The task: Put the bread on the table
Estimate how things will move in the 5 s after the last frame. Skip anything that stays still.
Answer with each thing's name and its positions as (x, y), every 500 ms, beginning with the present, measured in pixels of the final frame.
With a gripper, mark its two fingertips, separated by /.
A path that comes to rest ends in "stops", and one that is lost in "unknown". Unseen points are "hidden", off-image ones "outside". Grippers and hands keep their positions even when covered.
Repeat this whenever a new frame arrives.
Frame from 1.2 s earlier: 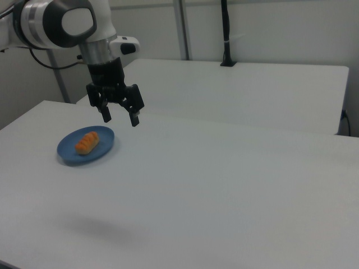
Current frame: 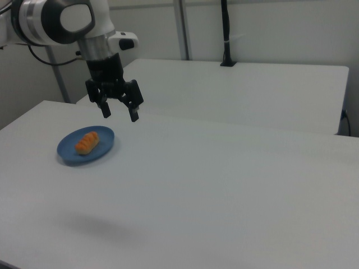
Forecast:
golden bread roll: (87, 143) (87, 143) (87, 143) (87, 143) (87, 143) (87, 143) (87, 143) (86, 142) (86, 140) (82, 138) (73, 134)
gripper: (135, 119)/(109, 116) (111, 102)/(88, 100) (94, 94)/(73, 91) (86, 114)/(66, 112) (94, 134)/(76, 132) (97, 141)/(80, 139) (98, 143)/(81, 140) (97, 143)/(83, 141) (92, 144)/(83, 142) (89, 134)/(83, 133) (85, 120)/(79, 119)

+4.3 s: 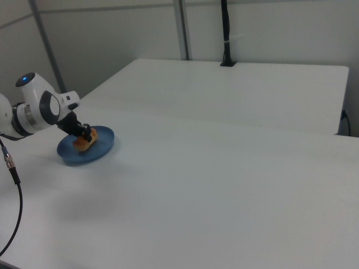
golden bread roll: (85, 140) (76, 135) (68, 131) (53, 141) (30, 173) (27, 185) (28, 190) stops
gripper: (90, 140)/(84, 139) (87, 123)/(80, 122) (84, 121)/(77, 120) (55, 137)/(48, 136) (35, 173)/(28, 172) (33, 185)/(26, 184) (35, 189)/(20, 185) (35, 178)/(20, 174) (53, 140)/(36, 138) (88, 113)/(68, 112) (114, 115)/(89, 113)

